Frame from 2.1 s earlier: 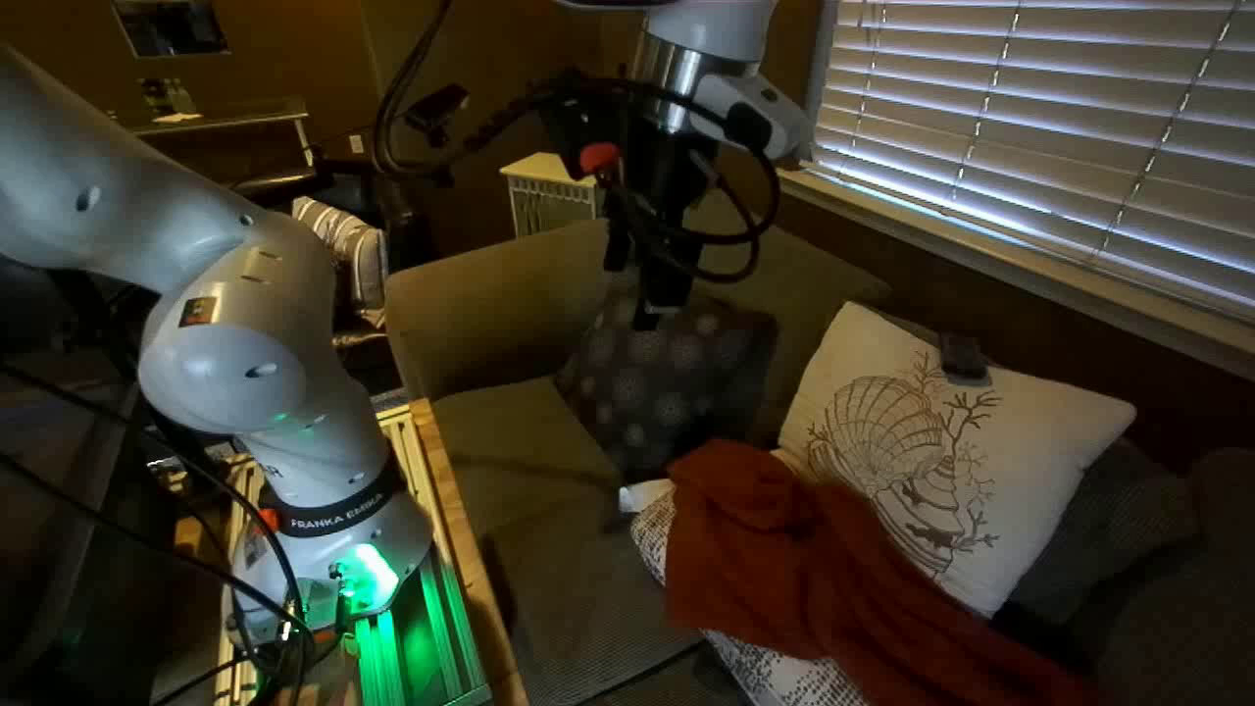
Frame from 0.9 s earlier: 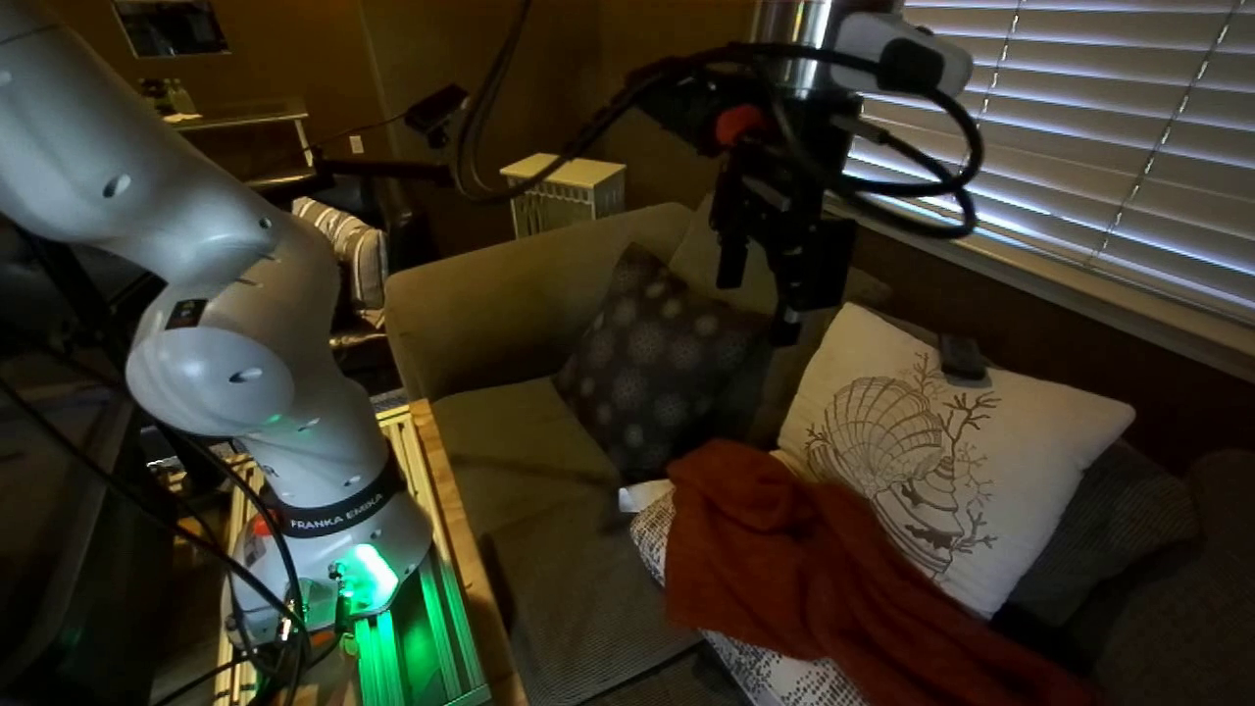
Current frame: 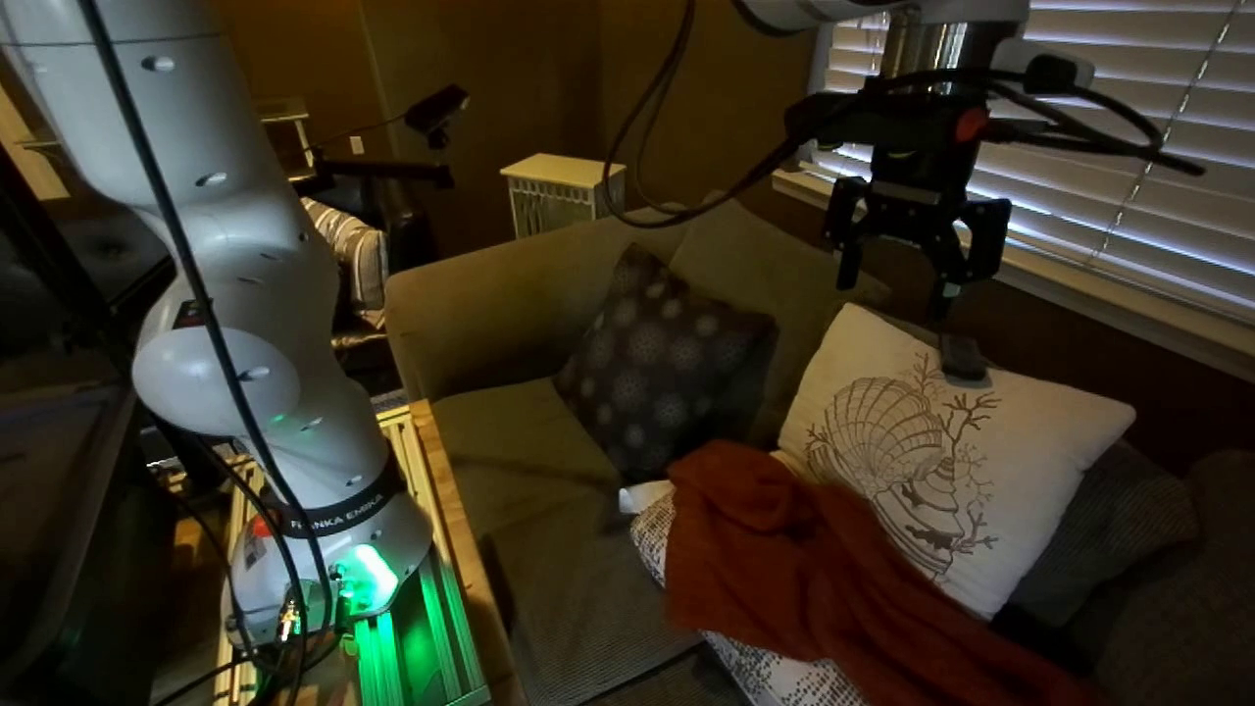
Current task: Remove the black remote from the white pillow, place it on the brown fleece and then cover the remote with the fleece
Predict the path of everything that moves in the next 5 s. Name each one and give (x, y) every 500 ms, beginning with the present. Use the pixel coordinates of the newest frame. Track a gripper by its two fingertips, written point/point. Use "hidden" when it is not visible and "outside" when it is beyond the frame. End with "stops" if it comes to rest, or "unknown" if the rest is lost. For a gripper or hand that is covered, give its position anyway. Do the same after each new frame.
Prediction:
gripper: (938, 317)/(854, 289) (942, 304)/(858, 282) (947, 303)/(862, 281) (1003, 291)/(908, 278) (1036, 287)/(939, 280) (1018, 292)/(932, 285) (1001, 312)/(922, 300) (1000, 315)/(922, 304) (1004, 334)/(926, 321) (1013, 345)/(937, 334) (1004, 344)/(933, 335)

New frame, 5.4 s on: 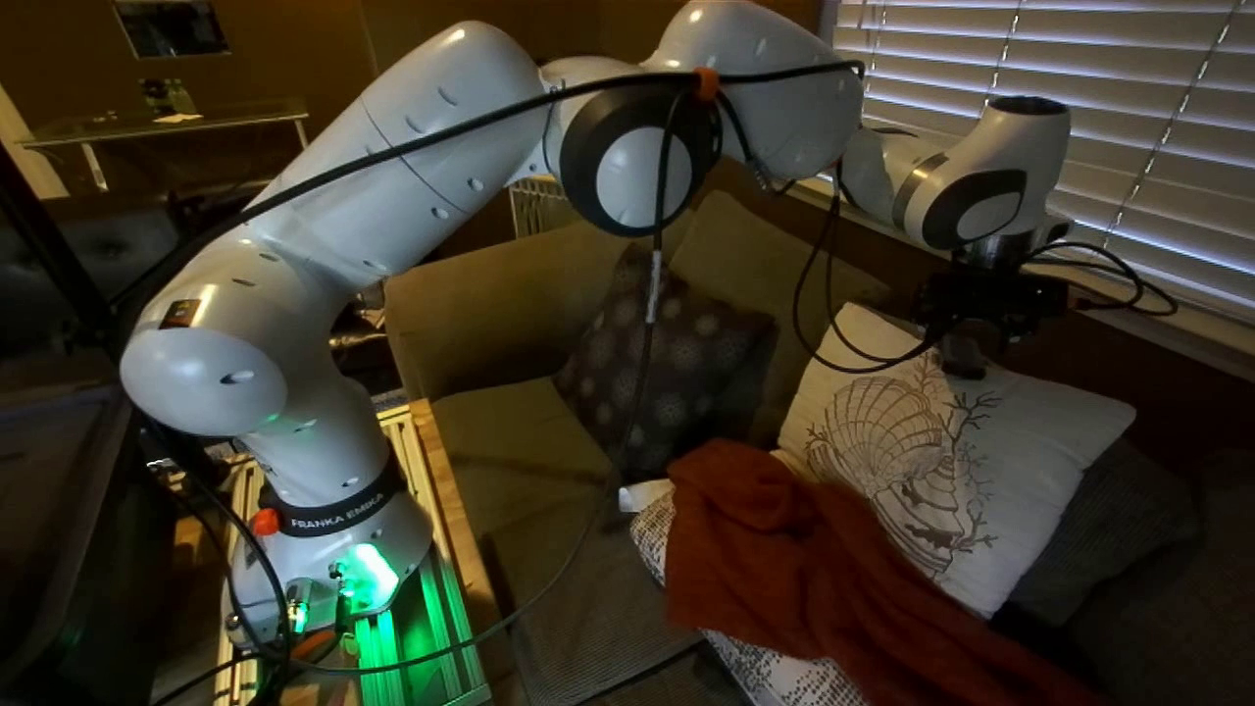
black remote: (961, 355) (963, 359) (964, 355) (954, 339) (940, 315) (918, 296) (886, 286) (850, 301) (820, 326) (799, 365) (780, 402)
gripper: (1000, 352)/(931, 344) (988, 356)/(932, 350) (979, 353)/(938, 350) (969, 338)/(929, 334) (960, 318)/(920, 312) (938, 304)/(899, 299) (910, 294)/(874, 285) (872, 308)/(842, 292) (843, 339)/(819, 320) (809, 383)/(795, 359) (791, 413)/(784, 388)

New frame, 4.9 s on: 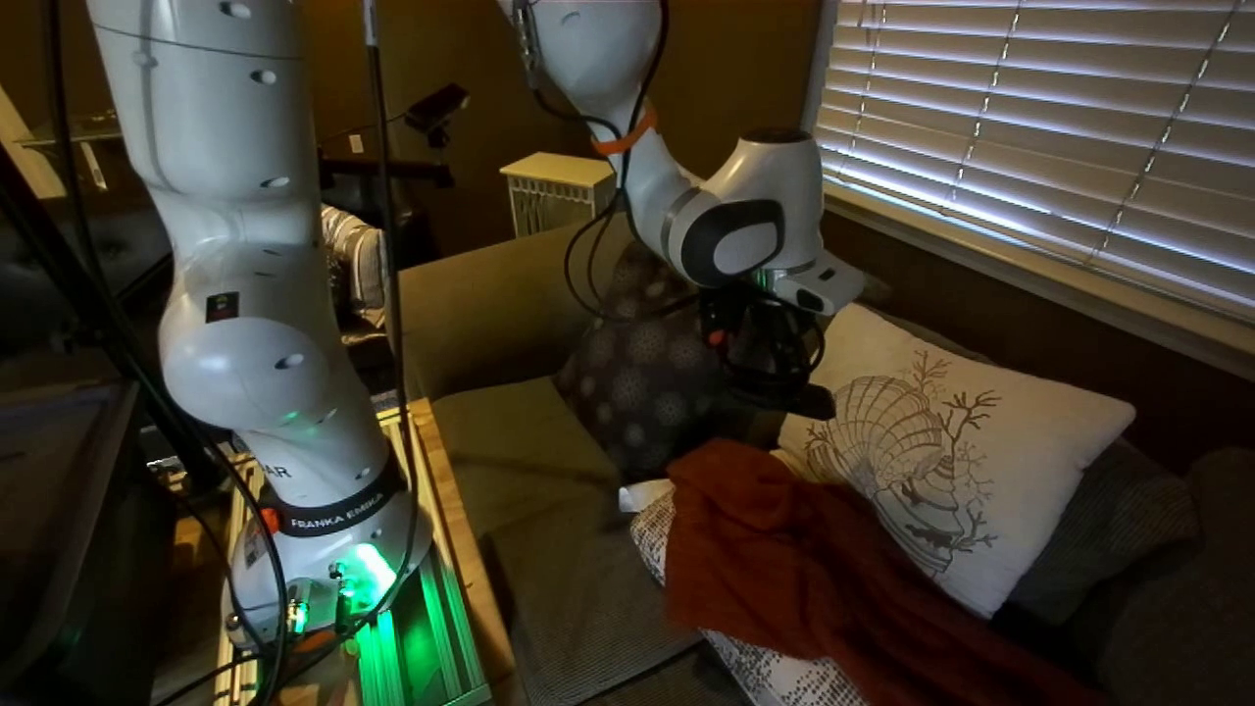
black remote: (780, 398) (774, 425) (767, 451) (768, 466) (780, 479) (785, 489) (775, 495) (773, 504) (777, 512) (788, 515) (795, 524)
gripper: (793, 408)/(786, 383) (774, 440)/(768, 414) (776, 461)/(766, 434) (780, 481)/(768, 452) (800, 493)/(786, 463) (796, 504)/(785, 473) (780, 513)/(776, 481) (778, 528)/(778, 494) (784, 537)/(786, 503) (803, 538)/(805, 503) (796, 540)/(798, 506)

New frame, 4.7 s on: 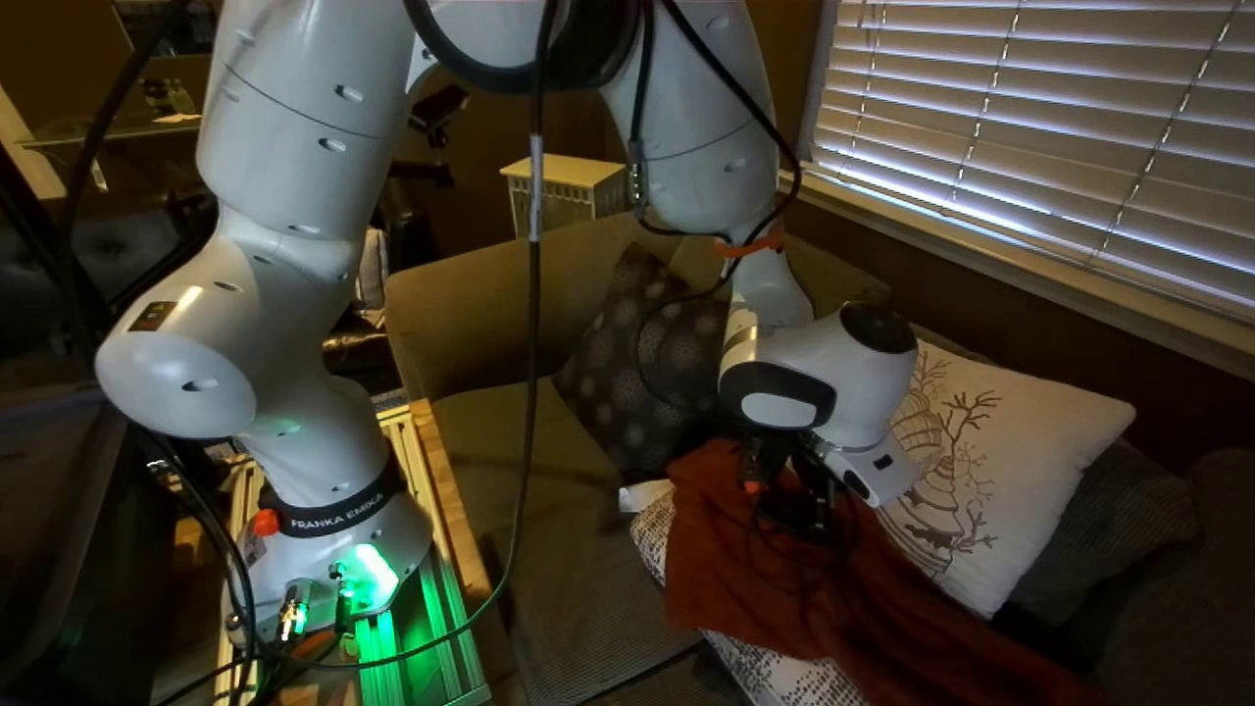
black remote: (792, 516) (797, 529) (801, 543) (802, 556) (798, 566) stops
gripper: (805, 537)/(806, 503) (795, 543)/(796, 510) (796, 560)/(799, 526) (813, 559)/(815, 527) (819, 569)/(822, 535) (833, 572)/(835, 522) (844, 529)/(843, 480) (837, 510)/(833, 462) (831, 519)/(826, 471) (820, 515)/(817, 485) (816, 505)/(816, 502)

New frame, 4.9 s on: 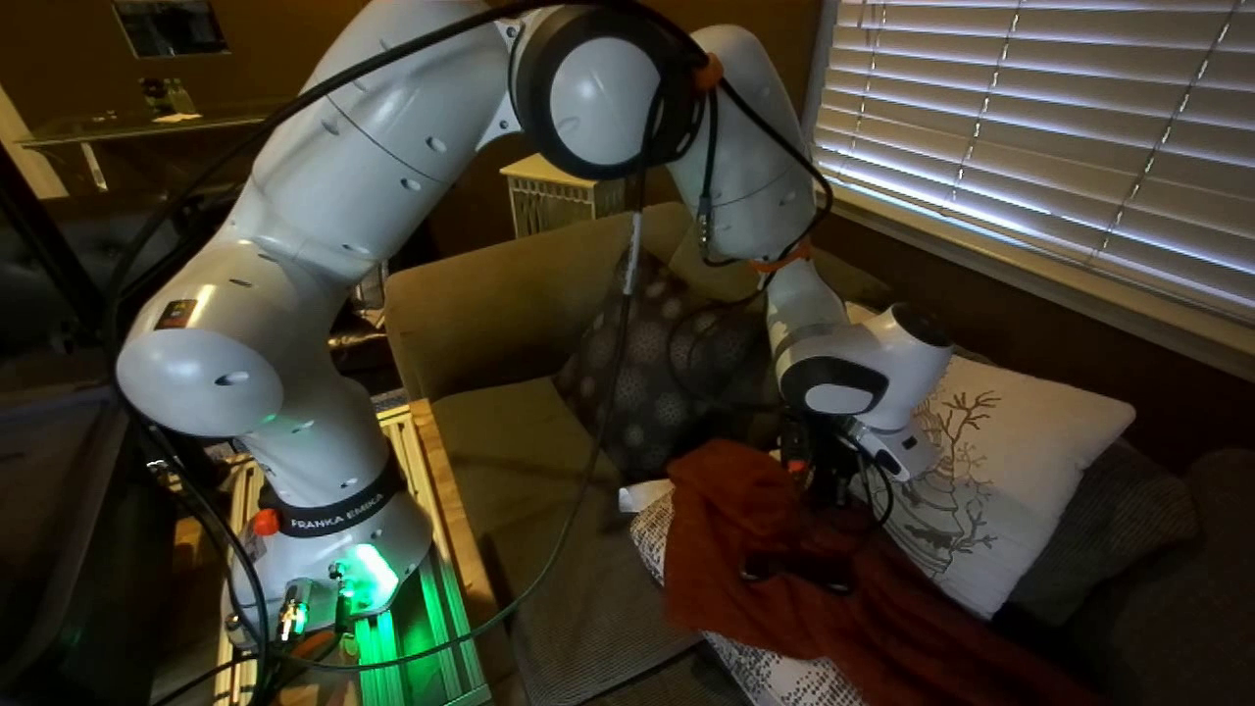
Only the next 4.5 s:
gripper: (815, 507)/(814, 496) (817, 509)/(817, 508) (796, 512)/(796, 510) (766, 549)/(765, 547) (749, 572)/(749, 570) (765, 584)/(763, 560) (831, 570)/(811, 519) (856, 504)/(816, 453) (841, 466)/(802, 411) (825, 475)/(792, 413)

